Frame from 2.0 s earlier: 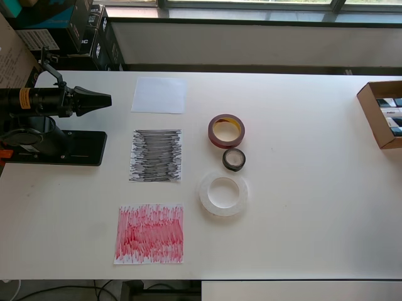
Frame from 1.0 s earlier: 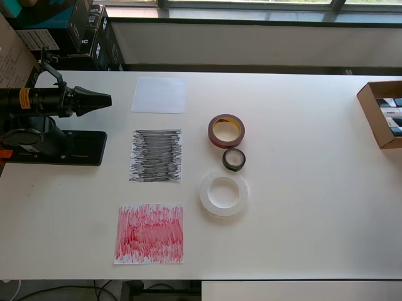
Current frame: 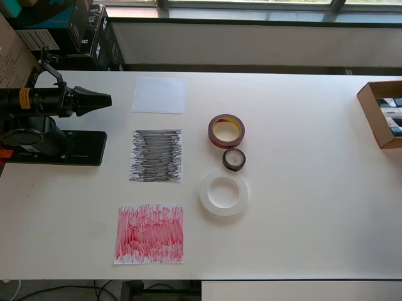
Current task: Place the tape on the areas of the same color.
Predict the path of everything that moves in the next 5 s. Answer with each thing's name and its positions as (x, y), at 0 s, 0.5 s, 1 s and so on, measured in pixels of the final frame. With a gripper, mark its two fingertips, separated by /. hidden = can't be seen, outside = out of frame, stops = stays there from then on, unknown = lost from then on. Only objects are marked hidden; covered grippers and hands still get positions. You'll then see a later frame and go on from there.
robot's right gripper: (110, 100)/(110, 100) (110, 100)/(110, 100) (110, 100)/(110, 100) (109, 93)/(109, 93) (125, 41)/(125, 41) (197, 30)/(197, 30) (228, 90)/(228, 91) (223, 125)/(223, 125) (220, 132)/(219, 134) (222, 132)/(220, 139) (220, 136)/(217, 147)

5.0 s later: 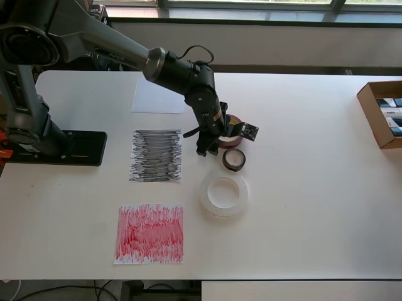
dark red tape roll: (226, 131) (226, 131) (226, 131) (226, 132) (226, 132) (227, 107) (227, 122) (197, 201) (182, 211) (166, 221) (154, 229)
robot's right gripper: (220, 136)/(217, 147) (220, 137)/(217, 148) (221, 139)/(218, 150) (220, 141)/(218, 147) (221, 144)/(220, 147) (224, 119)/(223, 122) (222, 134)/(221, 138) (190, 215)/(188, 219) (140, 263)/(138, 268) (148, 261)/(146, 266) (148, 248)/(147, 252)

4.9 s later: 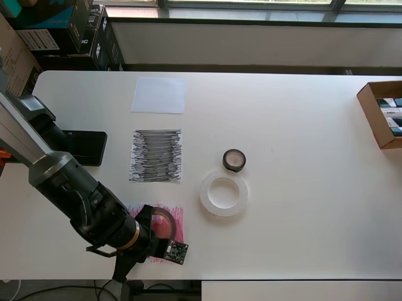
robot's right gripper: (149, 248)/(147, 252) (147, 246)/(145, 250) (147, 245)/(145, 251) (147, 240)/(143, 253) (165, 250)/(161, 265) (212, 209)/(210, 224) (229, 149)/(227, 160) (238, 145)/(233, 155) (239, 140)/(234, 150) (244, 145)/(240, 154) (245, 147)/(241, 156)

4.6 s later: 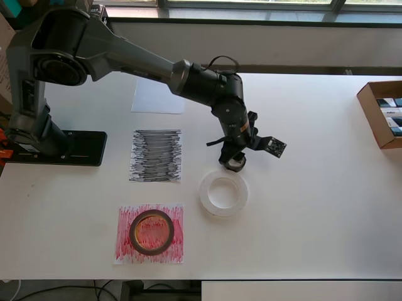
small black tape roll: (234, 161) (235, 161) (236, 161) (236, 161) (239, 150) (236, 136) (212, 140) (179, 147) (167, 149) (161, 151) (156, 152)
robot's right gripper: (245, 148)/(241, 157) (245, 147)/(240, 156) (243, 148)/(239, 157) (242, 152)/(241, 154) (242, 148)/(242, 150) (239, 122)/(239, 124) (213, 127)/(213, 129) (179, 135)/(179, 137) (158, 141)/(158, 143) stops

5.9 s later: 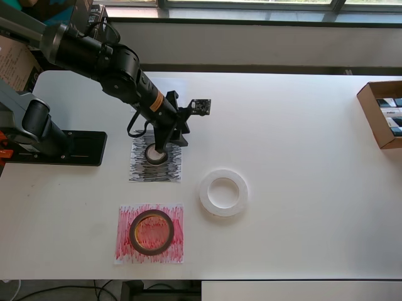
white tape roll: (224, 193) (224, 193) (224, 193) (224, 193) (224, 193) (224, 193) (224, 193) (224, 193) (224, 193) (227, 189) (233, 182)
robot's right gripper: (185, 133)/(184, 141) (213, 167)/(210, 175) (221, 200)/(217, 209) (206, 196)/(201, 204) (216, 200)/(212, 208) (226, 206)/(222, 214) (227, 203)/(220, 217) (222, 204)/(216, 218) (222, 204)/(216, 218) (220, 205)/(214, 219) (219, 209)/(216, 215)

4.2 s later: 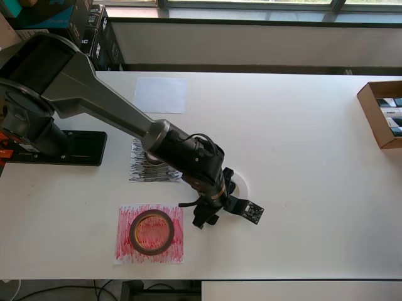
white tape roll: (224, 193) (229, 186) (235, 179) (234, 162) (208, 105) (174, 88) (168, 89) (161, 90) (160, 90) (162, 93) (162, 94)
robot's right gripper: (222, 202)/(215, 215) (219, 207)/(215, 216) (221, 209)/(219, 215) (237, 172)/(236, 178) (210, 115)/(212, 119) (183, 96)/(187, 99) (171, 93)/(175, 95) (169, 97)/(173, 99) (170, 96)/(173, 99) (170, 96)/(175, 99) (166, 99)/(171, 103)

